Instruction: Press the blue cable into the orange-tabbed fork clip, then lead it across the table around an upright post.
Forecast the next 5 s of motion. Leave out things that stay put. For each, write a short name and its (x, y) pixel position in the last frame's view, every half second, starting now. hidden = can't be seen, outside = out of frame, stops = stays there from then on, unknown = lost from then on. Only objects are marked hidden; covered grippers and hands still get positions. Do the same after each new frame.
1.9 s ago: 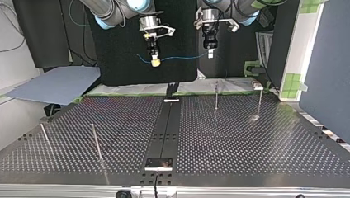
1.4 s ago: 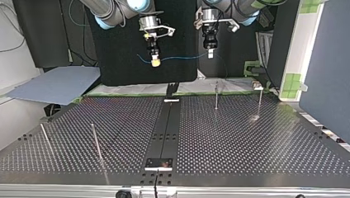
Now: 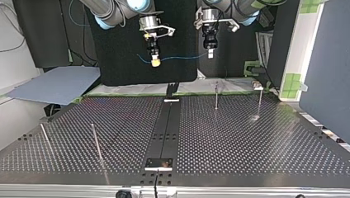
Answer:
blue cable: (198, 57) (198, 57) (198, 57) (198, 57) (198, 57) (198, 57) (199, 55) (203, 49) (202, 53) (201, 61) (201, 64)
robot's left gripper: (211, 57) (211, 57) (211, 57) (211, 57) (211, 57) (211, 57) (213, 53) (215, 48) (211, 57) (214, 62) (219, 64)
robot's right gripper: (156, 63) (156, 63) (156, 63) (156, 63) (156, 63) (156, 63) (161, 61) (167, 52) (162, 51) (164, 65) (161, 69)

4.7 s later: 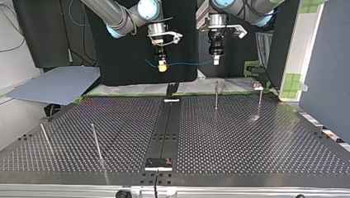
blue cable: (201, 63) (201, 65) (201, 67) (202, 69) (201, 71) (202, 75) (203, 78) (204, 80) (204, 81) (204, 83) (203, 84)
robot's left gripper: (216, 64) (219, 64) (219, 66) (220, 68) (218, 69) (218, 75) (227, 79) (228, 81) (229, 85) (230, 88) (231, 91)
robot's right gripper: (164, 68) (161, 69) (163, 74) (163, 76) (161, 76) (165, 81) (167, 84) (168, 84) (169, 84) (167, 86) (166, 86)

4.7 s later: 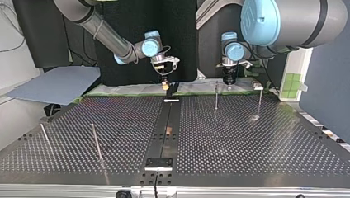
robot's left gripper: (230, 89) (231, 93) (232, 96) (232, 96) (231, 91) (228, 83) (226, 81) (225, 80) (223, 80) stops
robot's right gripper: (166, 86) (164, 87) (161, 90) stops

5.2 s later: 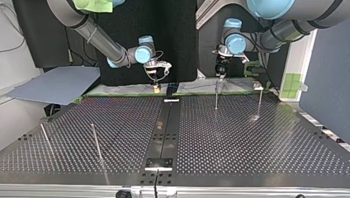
blue cable: (198, 86) (198, 87) (198, 87) (197, 87) (197, 88) (196, 88) (196, 90) (196, 89) (196, 89) (195, 92) (192, 95)
robot's left gripper: (220, 78) (217, 78) (216, 79) (210, 83) (208, 85) (205, 86) (205, 91) (208, 91) (208, 90) (205, 94) (196, 96)
robot's right gripper: (158, 89) (157, 90) (157, 91) (157, 91) (156, 92) (156, 91) (156, 91) (156, 91) (156, 91) (154, 92) (147, 99)

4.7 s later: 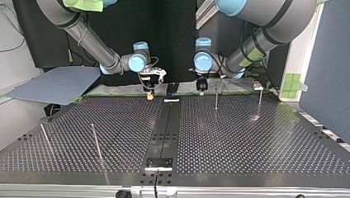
blue cable: (194, 93) (190, 96) (186, 98) (183, 100) (180, 102) (177, 106) (176, 109) (174, 114) (173, 121) (171, 126) (167, 131)
robot's left gripper: (202, 95) (191, 98) (182, 101) (179, 105) (177, 108) (173, 112) (172, 115) (172, 121) (171, 126) (170, 132) (168, 136)
robot's right gripper: (151, 95) (145, 100) (140, 105) (137, 107) (132, 113) (129, 117) (128, 120) (126, 126) (127, 131) (126, 138) (120, 148)

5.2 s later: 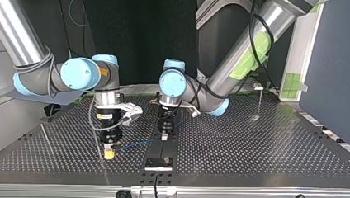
blue cable: (166, 133) (160, 143) (155, 148) (150, 151) (147, 151) (144, 151) (142, 147) (143, 142) (147, 138) (150, 136) (151, 135)
robot's left gripper: (165, 139) (157, 150) (148, 156) (139, 163) (132, 160) (126, 165) (125, 162) (130, 153) (131, 152) (133, 149) (136, 146)
robot's right gripper: (112, 152) (97, 154) (82, 157) (67, 159) (57, 158) (48, 158) (44, 153) (47, 148) (58, 141) (72, 133) (80, 125)

